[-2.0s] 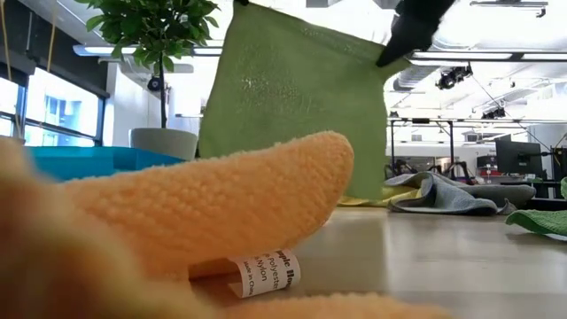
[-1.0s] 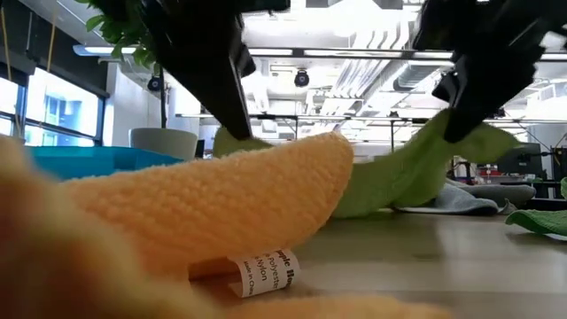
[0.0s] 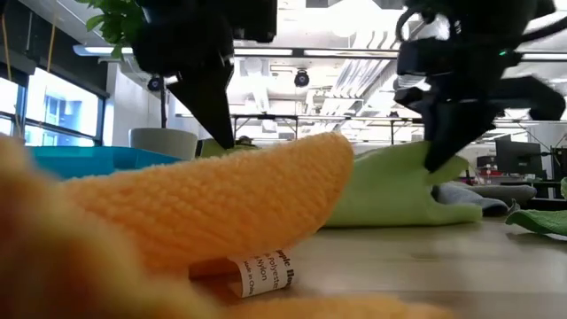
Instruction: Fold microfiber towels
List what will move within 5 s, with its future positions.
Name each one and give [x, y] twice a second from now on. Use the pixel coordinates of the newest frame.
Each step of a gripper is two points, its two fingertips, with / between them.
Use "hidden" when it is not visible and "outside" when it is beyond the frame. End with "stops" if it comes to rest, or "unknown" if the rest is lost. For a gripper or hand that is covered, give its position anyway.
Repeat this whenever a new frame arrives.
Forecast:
light green microfiber towel: [323, 188] [323, 195] [327, 201] [328, 205] [328, 206] [330, 208] [333, 210] [356, 212] stops
robot's left gripper: [229, 139]/[229, 139] [232, 165]/[232, 165] [225, 163]/[225, 163] [217, 175]/[217, 175] [218, 165]/[218, 171] [225, 162]/[219, 167] [244, 160]/[242, 163] [249, 159]/[249, 163] [241, 187]/[237, 192] [225, 211]/[224, 216] [247, 216]/[252, 216]
robot's right gripper: [423, 172]/[423, 172] [391, 172]/[391, 172] [388, 198]/[388, 198] [380, 196]/[376, 192] [391, 197]/[386, 189] [399, 180]/[400, 181] [437, 224]/[440, 223] [469, 203]/[467, 200] [490, 196]/[496, 194] [483, 196]/[503, 202] [480, 207]/[503, 211]

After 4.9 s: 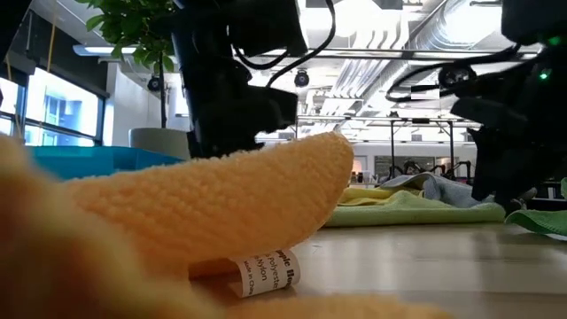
light green microfiber towel: [356, 213] [365, 215] [371, 215] [377, 214] [374, 205] [363, 200] [367, 198] [367, 212] [367, 222] [353, 219] [343, 215]
robot's left gripper: [235, 216]/[239, 218] [260, 215]/[266, 214] [271, 182]/[276, 181] [262, 102]/[264, 93] [237, 7]/outside outside outside outside [161, 11]/outside [164, 150]/[167, 141] [217, 159]/[230, 155]
robot's right gripper: [477, 201]/[498, 204] [488, 222]/[509, 226] [490, 219]/[491, 219] [477, 196]/[477, 196] [406, 147]/[406, 147] [372, 153]/[372, 153] [374, 143]/[374, 143] [416, 112]/[408, 133] [404, 179]/[394, 173] [405, 233]/[389, 227] [401, 212]/[398, 207]

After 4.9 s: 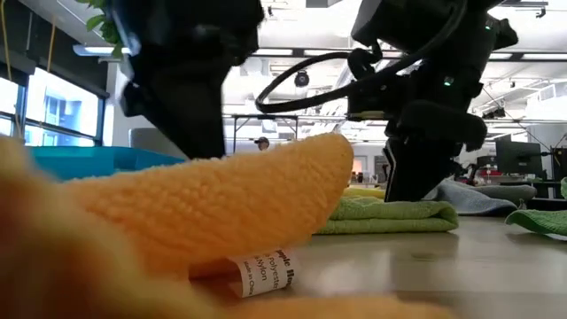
light green microfiber towel: [340, 215] [353, 214] [353, 214] [353, 214] [353, 214] [353, 214] [353, 214] [353, 214] [365, 213] [369, 212] [330, 195]
robot's left gripper: [210, 157]/[222, 153] [247, 163]/[271, 156] [264, 155]/[293, 144] [265, 155]/[295, 143] [265, 155]/[295, 143] [271, 146]/[303, 131] [271, 191]/[310, 176] [278, 209]/[326, 191] [293, 220]/[333, 209] [310, 216]/[315, 216] [311, 172]/[311, 172]
robot's right gripper: [394, 226]/[392, 222] [411, 147]/[407, 146] [436, 154]/[432, 155] [439, 113]/[431, 122] [454, 142]/[447, 150] [462, 145]/[452, 153] [464, 150]/[454, 157] [466, 154]/[456, 161] [469, 159]/[459, 165] stops

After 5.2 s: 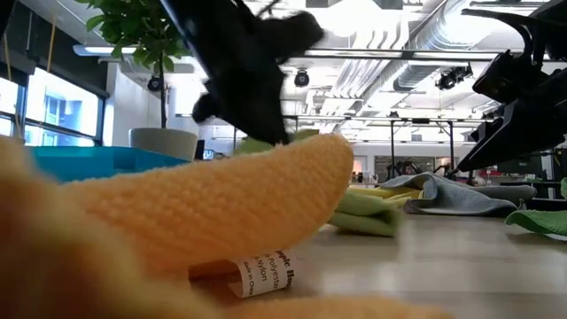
light green microfiber towel: [307, 184] [194, 146] [118, 140] [75, 151] hidden hidden hidden hidden hidden hidden hidden
orange microfiber towel: [155, 230] [155, 230] [155, 230] [155, 230] [155, 230] [155, 230] [155, 230] [188, 216] [220, 202] [252, 188] [265, 183]
robot's left gripper: [282, 144]/[282, 144] [175, 99]/[175, 99] [111, 104]/[111, 104] [68, 138]/[68, 138] [55, 115]/[58, 126] [131, 70]/[113, 50] [90, 124]/outside [23, 238]/outside [80, 205]/[76, 205] [275, 112]/[274, 112] [323, 111]/[323, 111]
robot's right gripper: [470, 162]/[460, 168] [473, 168]/[463, 172] [478, 176]/[467, 180] [478, 176]/[467, 180] [478, 176]/[467, 180] [478, 176]/[467, 180] [478, 176]/[468, 180] [478, 177]/[468, 180] [483, 177]/[471, 181] [501, 179]/[486, 185] [471, 147]/[458, 156]

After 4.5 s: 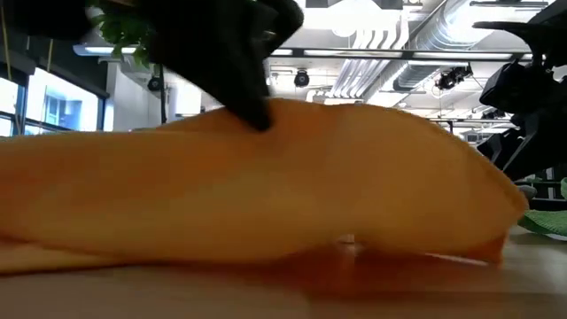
orange microfiber towel: [252, 188] [265, 183] [277, 178] [282, 175] [283, 174] [291, 168] [297, 164] [299, 163] [304, 165] [314, 175] [315, 187]
robot's left gripper: [275, 112]/[274, 112] [323, 111]/[323, 111] [341, 83]/[340, 83] [341, 83]/[341, 83] [342, 82]/[342, 82] [350, 67]/[350, 67] [328, 47]/[328, 47] [325, 45]/[325, 45] [327, 46]/[327, 46] [322, 106]/[326, 102] [372, 132]/[374, 137]
robot's right gripper: [501, 179]/[486, 185] [471, 147]/[458, 156] [437, 106]/[430, 117] [438, 100]/[428, 112] [424, 92]/[409, 103] [380, 97]/[369, 106] [408, 132]/[391, 142] [405, 139]/[396, 146] [398, 149]/[397, 149] [443, 156]/[443, 156] [445, 140]/[445, 140]

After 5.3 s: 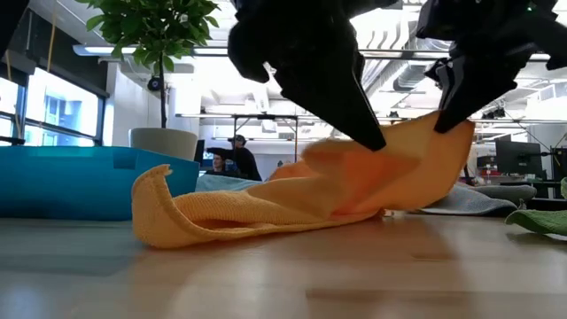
orange microfiber towel: [310, 188] [305, 181] [308, 174] [306, 165] [293, 141] [297, 106] [315, 95] [332, 120] [350, 146] [332, 144] [297, 193]
robot's left gripper: [381, 133]/[379, 135] [331, 162]/[327, 164] [311, 170]/[307, 171] [268, 151]/[268, 152] [241, 60]/[241, 60] [233, 18]/[233, 18] outside [245, 26]/[245, 26] [230, 74]/[230, 74] [204, 78]/[204, 78] [199, 166]/[199, 166]
robot's right gripper: [437, 131]/[437, 131] [423, 92]/[423, 92] [415, 65]/[415, 65] [417, 67]/[417, 67] [399, 59]/[399, 59] [388, 12]/[388, 12] outside [412, 51]/[412, 51] [521, 117]/[521, 117] [556, 110]/[556, 110] [447, 185]/[447, 185]

